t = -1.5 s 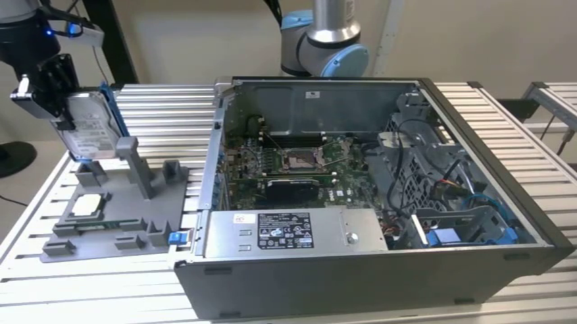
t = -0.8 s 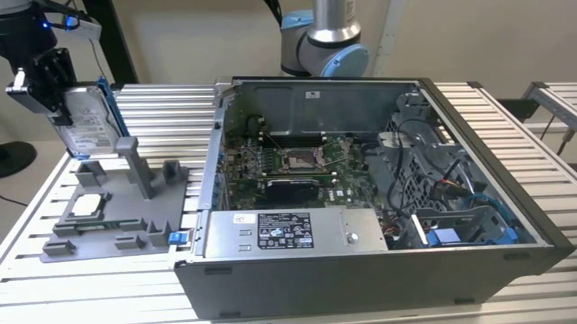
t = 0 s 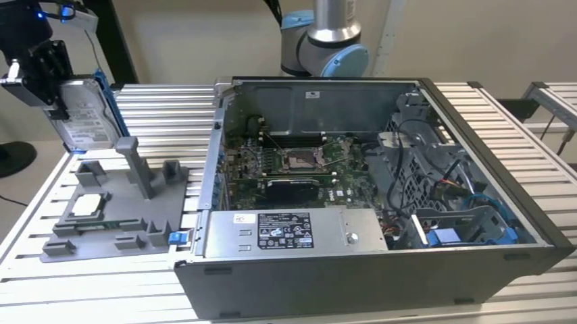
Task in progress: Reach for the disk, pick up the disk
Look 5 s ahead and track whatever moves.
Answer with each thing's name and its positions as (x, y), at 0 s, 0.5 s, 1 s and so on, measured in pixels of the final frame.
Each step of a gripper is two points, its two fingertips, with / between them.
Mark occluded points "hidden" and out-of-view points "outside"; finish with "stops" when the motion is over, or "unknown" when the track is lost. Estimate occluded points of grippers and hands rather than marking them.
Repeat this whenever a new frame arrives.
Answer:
hard disk in blue caddy: (86, 115) (84, 112) (82, 108) (80, 104) (78, 100) (76, 96) (73, 92) (71, 88) (68, 84) (66, 80) (63, 76)
black robot gripper: (59, 118)/(66, 112) (57, 115)/(64, 108) (55, 111)/(61, 105) (53, 108)/(59, 101) (50, 104)/(57, 97) (48, 100)/(54, 94) (46, 96)/(52, 90) (43, 92)/(49, 86) (40, 88)/(47, 82) (38, 84)/(44, 77) (35, 79)/(42, 73)

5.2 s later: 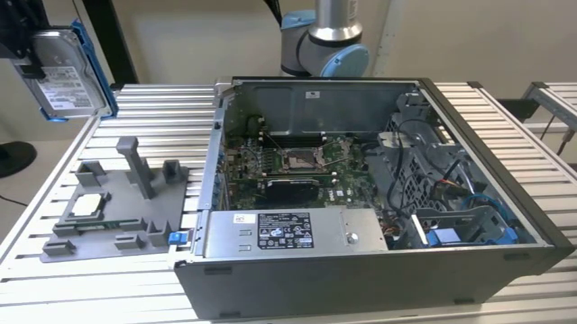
hard disk in blue caddy: (62, 75) (60, 70) (57, 65) (54, 59) (52, 54) (50, 49) (49, 47) (49, 47) (50, 47) (53, 47) (55, 47)
black robot gripper: (34, 77)/(41, 71) (31, 73)/(38, 67) (28, 68)/(35, 61) (24, 62)/(32, 56) (20, 56)/(28, 50) (18, 51)/(25, 46) (16, 49)/(24, 43) (16, 49)/(24, 43) (18, 49)/(26, 43) (21, 49)/(28, 43) (23, 49)/(31, 43)

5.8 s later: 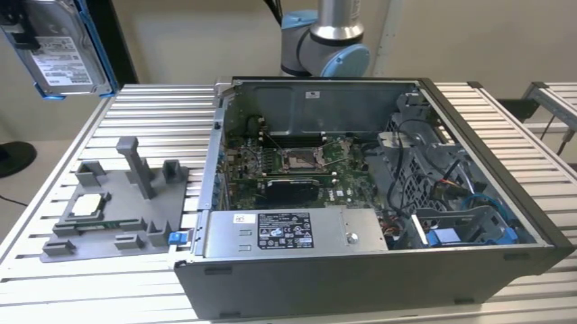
hard disk in blue caddy: (59, 47) (67, 47) (73, 47) (79, 47) (86, 47) (93, 47) (100, 47) (108, 46) (115, 46) (123, 46) (130, 46)
black robot gripper: (28, 49)/(35, 43) (36, 49)/(43, 43) (41, 49)/(49, 43) (49, 49)/(55, 43) (56, 49)/(62, 43) (64, 49)/(70, 43) (72, 49)/(79, 43) (80, 49)/(86, 43) (88, 49)/(94, 43) (96, 49)/(101, 43) (104, 49)/(109, 43)

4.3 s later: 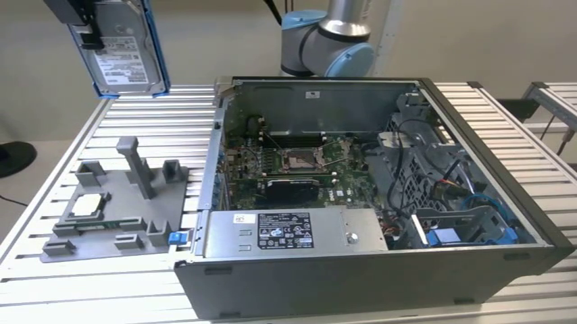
hard disk in blue caddy: (120, 46) (127, 46) (134, 46) (142, 46) (150, 46) (157, 46) (163, 46) (170, 46) (177, 46) (185, 46) (192, 46)
black robot gripper: (93, 49)/(98, 43) (101, 49)/(106, 43) (108, 49)/(113, 43) (116, 49)/(121, 43) (125, 49)/(129, 43) (132, 49)/(137, 43) (139, 49)/(143, 43) (146, 49)/(150, 43) (154, 49)/(157, 43) (162, 49)/(165, 43) (170, 49)/(174, 43)

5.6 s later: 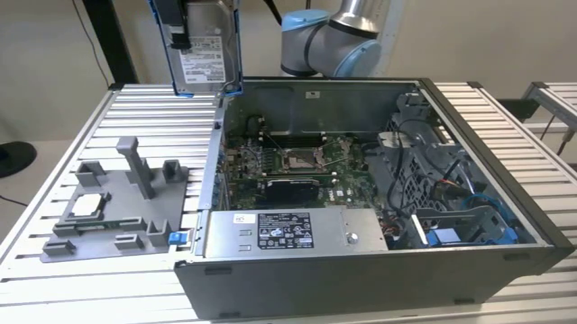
hard disk in blue caddy: (202, 45) (209, 45) (217, 45) (228, 45) (240, 45) (248, 45) (255, 45) (262, 45) (266, 45) (269, 45) (278, 45)
black robot gripper: (181, 49)/(184, 43) (189, 48)/(192, 43) (197, 48)/(199, 42) (208, 48)/(211, 42) (220, 48)/(222, 42) (230, 48)/(231, 42) (237, 48)/(238, 42) (244, 48)/(245, 42) (248, 48)/(249, 42) (251, 48)/(252, 42) (261, 48)/(262, 42)

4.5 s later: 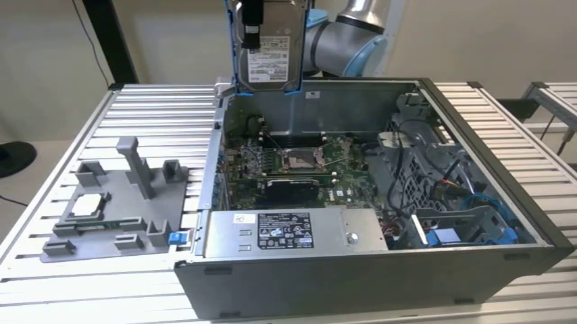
hard disk in blue caddy: (269, 45) (278, 45) (287, 45) (295, 45) (308, 45) (320, 45) (331, 45) (342, 44) (353, 44) (365, 44) (376, 44)
black robot gripper: (251, 48)/(252, 42) (261, 48)/(262, 42) (270, 48)/(270, 42) (278, 48)/(278, 42) (291, 48)/(291, 42) (304, 48)/(304, 42) (316, 48)/(315, 42) (328, 48)/(327, 42) (340, 48)/(338, 42) (352, 48)/(350, 42) (363, 48)/(361, 42)

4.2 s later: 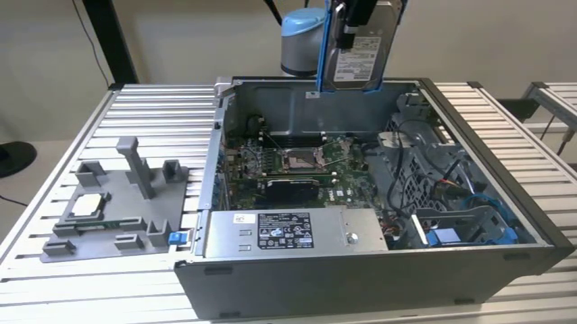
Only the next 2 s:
hard disk in blue caddy: (358, 44) (369, 44) (381, 44) (392, 44) (401, 44)
black robot gripper: (344, 48)/(343, 42) (356, 48)/(354, 42) (368, 48)/(366, 42) (380, 48)/(377, 42) (389, 48)/(387, 42)

